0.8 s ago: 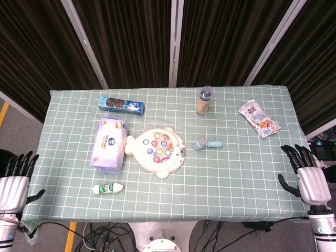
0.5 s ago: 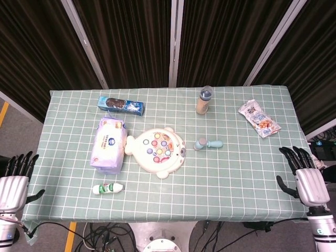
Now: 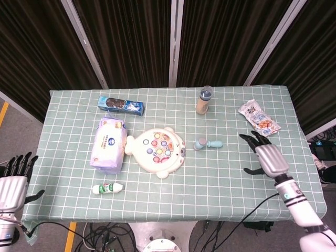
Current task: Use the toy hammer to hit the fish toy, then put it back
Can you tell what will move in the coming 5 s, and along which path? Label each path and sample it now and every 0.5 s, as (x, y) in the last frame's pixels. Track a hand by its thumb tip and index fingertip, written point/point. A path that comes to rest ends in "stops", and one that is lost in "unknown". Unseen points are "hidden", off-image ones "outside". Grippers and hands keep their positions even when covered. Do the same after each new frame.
light blue toy hammer: (208, 144) (208, 144) (208, 144) (208, 144) (208, 144) (208, 144) (208, 141) (201, 142) (183, 146) (176, 147) (169, 148)
left robot hand: (44, 191)/(38, 156) (43, 192)/(36, 157) (42, 193)/(35, 158) (41, 193)/(34, 159) (40, 193)/(33, 159) (40, 193)/(33, 159) (39, 194)/(33, 159) (39, 194)/(32, 159) (38, 195)/(30, 160) (37, 196)/(29, 161) (36, 196)/(28, 162)
right robot hand: (244, 169)/(239, 135) (225, 157)/(220, 136) (209, 148)/(204, 137) (207, 148)/(204, 138) (205, 147)/(203, 138) (205, 147)/(203, 138) (205, 144)/(203, 136) (198, 145)/(195, 136) (181, 149)/(177, 140) (175, 150)/(170, 141) (167, 151)/(162, 142)

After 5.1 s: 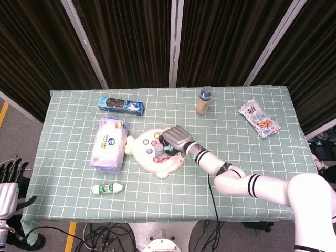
light blue toy hammer: (167, 149) (159, 148) (161, 143) (192, 140) (206, 143) (207, 142) (206, 143) (205, 146) (208, 151) (211, 154) (211, 152)
left robot hand: (36, 196)/(28, 162) (35, 197)/(27, 163) (35, 197)/(27, 162) (38, 196)/(31, 162) (40, 197)/(34, 162) stops
right robot hand: (165, 151)/(161, 142) (157, 151)/(152, 142) (159, 146)/(155, 137) (189, 143)/(186, 134) (202, 145)/(201, 137) (205, 145)/(202, 138) (205, 148)/(200, 140) (207, 153)/(201, 143) (209, 159)/(203, 146) (211, 160)/(205, 148) (212, 159)/(206, 145)

